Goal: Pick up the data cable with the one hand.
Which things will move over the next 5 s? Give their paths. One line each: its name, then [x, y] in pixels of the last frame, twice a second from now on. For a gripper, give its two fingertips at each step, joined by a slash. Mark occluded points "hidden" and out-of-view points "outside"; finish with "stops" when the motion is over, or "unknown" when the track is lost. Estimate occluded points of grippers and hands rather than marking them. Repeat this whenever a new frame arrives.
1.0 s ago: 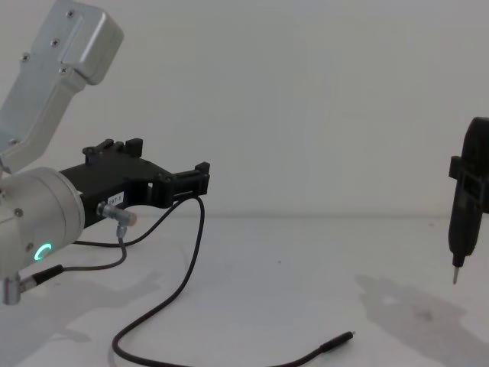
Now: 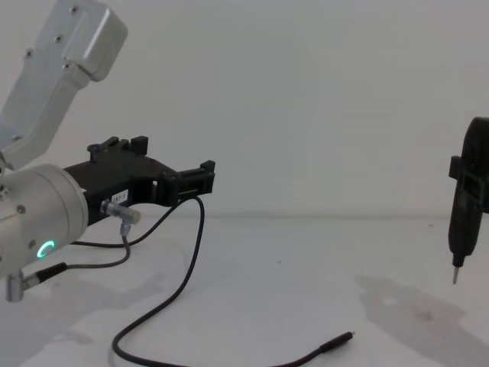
black data cable: [176, 295] [176, 295] [176, 295] [176, 295] [176, 295] [176, 295] [176, 295] [176, 295] [176, 295] [174, 291] [171, 286]
left gripper: [210, 167]/[143, 143] [231, 182]/[170, 147] [252, 197]/[198, 151] [249, 234]/[204, 176] [246, 271]/[211, 202] [253, 317]/[216, 245] [260, 349]/[221, 276] [274, 364]/[234, 294] [278, 365]/[241, 305] [273, 362]/[246, 316] [264, 350]/[252, 327]

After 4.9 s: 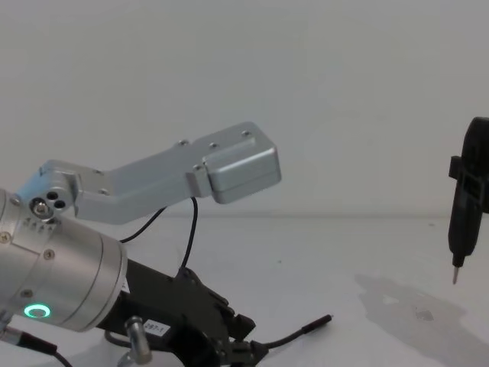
black data cable: [171, 287] [170, 281] [182, 256] [189, 234] [197, 211] [201, 200] stops
black electric screwdriver: [469, 195] [469, 195] [481, 171] [479, 120] [478, 70] [473, 32] [461, 15] [447, 10] [441, 9] [436, 8] [433, 7]
left gripper: [264, 352]/[251, 327] [261, 338]/[255, 326] [290, 275]/[284, 265] [306, 226]/[301, 216] [323, 177]/[318, 167] [331, 154]/[326, 144] stops
right gripper: [453, 167]/[470, 165] [453, 167]/[470, 165] [465, 143]/[481, 141] [466, 88]/[483, 88] [467, 33]/[484, 35] outside outside outside outside outside outside

